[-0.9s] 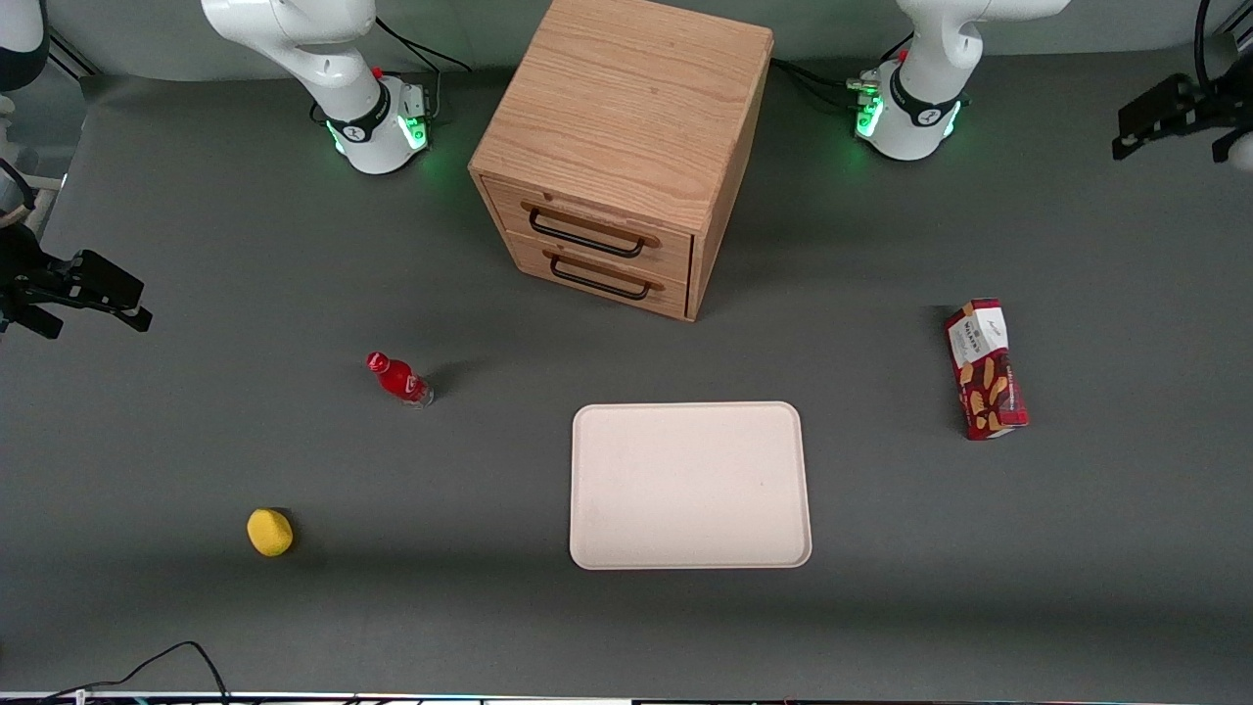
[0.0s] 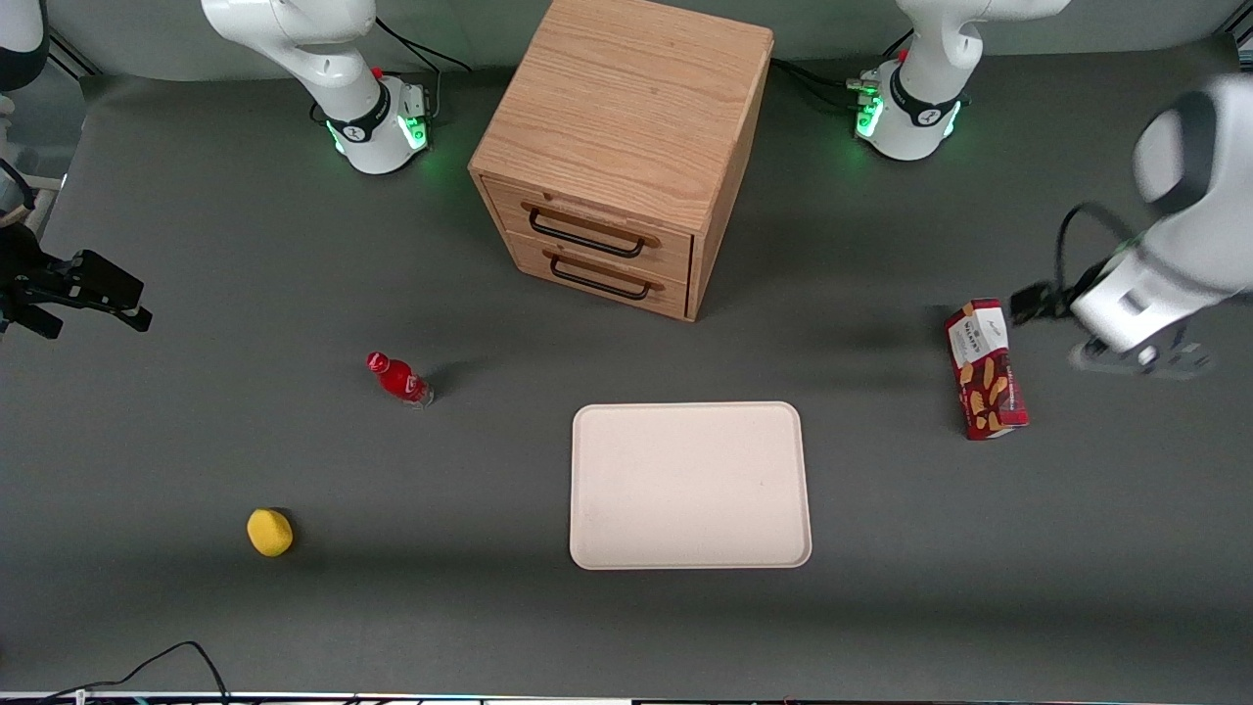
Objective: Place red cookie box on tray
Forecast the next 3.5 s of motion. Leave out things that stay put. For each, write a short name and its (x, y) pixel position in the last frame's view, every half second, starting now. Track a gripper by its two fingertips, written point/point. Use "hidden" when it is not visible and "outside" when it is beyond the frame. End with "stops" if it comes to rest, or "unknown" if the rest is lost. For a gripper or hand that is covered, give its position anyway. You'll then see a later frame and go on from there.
red cookie box: (987, 368) (1003, 362) (1018, 355) (1029, 350) (894, 393) (796, 451) (785, 468) (785, 468)
right gripper: (1010, 321)/(1016, 296) (1014, 334)/(1021, 312) (1018, 346)/(1025, 327) (1017, 360)/(1025, 344) (884, 401)/(891, 386) (786, 455)/(798, 445) (791, 462)/(804, 452) (940, 339)/(942, 313)

